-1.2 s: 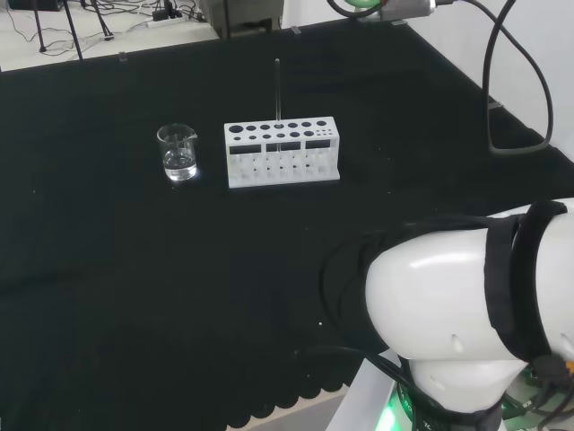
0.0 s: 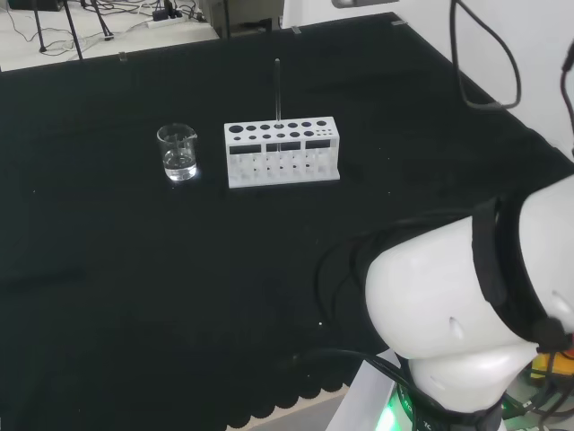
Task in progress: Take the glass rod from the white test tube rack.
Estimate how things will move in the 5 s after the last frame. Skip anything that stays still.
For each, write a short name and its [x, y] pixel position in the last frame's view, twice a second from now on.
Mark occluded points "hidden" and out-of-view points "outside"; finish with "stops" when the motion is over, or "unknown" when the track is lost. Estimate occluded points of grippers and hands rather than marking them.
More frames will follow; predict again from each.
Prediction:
clear glass rod: [278, 114] [278, 114] [278, 114] [278, 114] [278, 114] [278, 114] [278, 114] [278, 114] [278, 114] [279, 113] [278, 101]
robot's hand: outside outside [275, 6] [278, 27] [277, 44] [275, 57] [275, 68] [280, 76] [280, 81] [276, 79] [284, 73]

